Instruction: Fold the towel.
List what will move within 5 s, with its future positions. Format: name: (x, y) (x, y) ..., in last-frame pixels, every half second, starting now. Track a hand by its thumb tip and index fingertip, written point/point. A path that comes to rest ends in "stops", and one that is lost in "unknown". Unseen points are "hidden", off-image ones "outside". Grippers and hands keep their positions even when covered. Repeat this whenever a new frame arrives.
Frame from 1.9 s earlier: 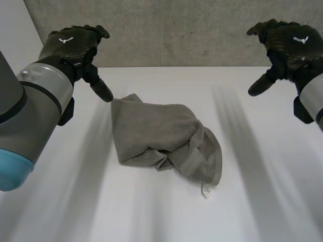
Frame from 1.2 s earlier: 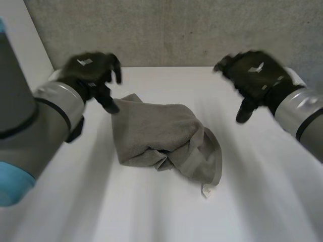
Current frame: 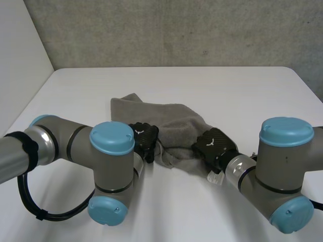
gray towel: (169, 136) (197, 120) (213, 140) (216, 138) (222, 122) (202, 144) (188, 158) (186, 161) (187, 162) (187, 161) (185, 126)
left robot hand: (150, 161)/(154, 146) (100, 77)/(102, 62) (163, 166)/(173, 140) (169, 164)/(175, 146) (161, 129)/(166, 110) (142, 138)/(151, 110) (126, 147)/(135, 112) (116, 156)/(119, 116) (115, 165)/(115, 126) (109, 162)/(112, 143) (74, 89)/(80, 70)
right robot hand: (203, 160)/(194, 148) (258, 80)/(254, 62) (260, 123)/(249, 106) (276, 118)/(266, 102) (293, 95)/(285, 76) (277, 112)/(267, 94) (263, 131)/(250, 108) (249, 152)/(233, 114) (239, 158)/(227, 124) (241, 144)/(233, 122) (304, 77)/(294, 58)

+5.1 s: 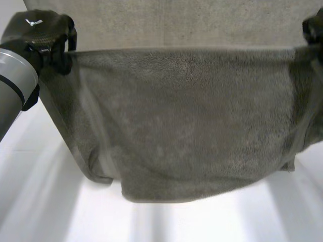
gray towel: (184, 117) (179, 102) (168, 50) (168, 102) (168, 111) (168, 110) (168, 108) (180, 124) (182, 138) (179, 136) (178, 135)
left robot hand: (65, 71)/(72, 50) (81, 50)/(86, 38) (76, 60)/(80, 41) (89, 132)/(94, 116) (86, 148)/(91, 132) (80, 146)/(85, 130) (75, 143)/(79, 127) (56, 143)/(65, 122) (72, 139)/(81, 120) (93, 128)/(100, 99) (94, 134)/(96, 92)
right robot hand: (320, 62)/(309, 42) (277, 36)/(268, 19) (265, 56)/(251, 31) (253, 128)/(239, 108) (256, 145)/(243, 124) (260, 143)/(248, 122) (264, 140)/(252, 119) (297, 125)/(281, 104) (285, 125)/(270, 108) (264, 126)/(250, 99) (267, 149)/(252, 114)

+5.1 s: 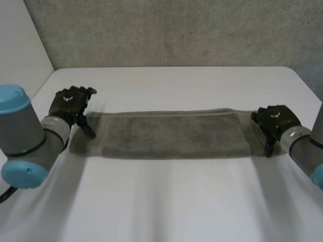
gray towel: (178, 135) (177, 134) (220, 143) (191, 145) (187, 145) (191, 148) (196, 152) (202, 155) (203, 155) (203, 155) (188, 153)
left robot hand: (93, 136)/(95, 92) (95, 149)/(98, 105) (95, 146)/(97, 100) (97, 149)/(100, 103) (128, 147)/(136, 97) (137, 150)/(144, 100) (139, 155)/(143, 106) (141, 160)/(142, 112) (172, 156)/(179, 108) (161, 149)/(164, 104) (135, 141)/(132, 93)
right robot hand: (269, 155)/(254, 118) (277, 152)/(265, 134) (322, 126)/(317, 102) (233, 151)/(215, 121) (238, 173)/(220, 134) (249, 179)/(232, 143) (255, 181)/(238, 150) (261, 183)/(245, 157) (263, 181)/(246, 156) (265, 178)/(248, 154) (199, 173)/(184, 153)

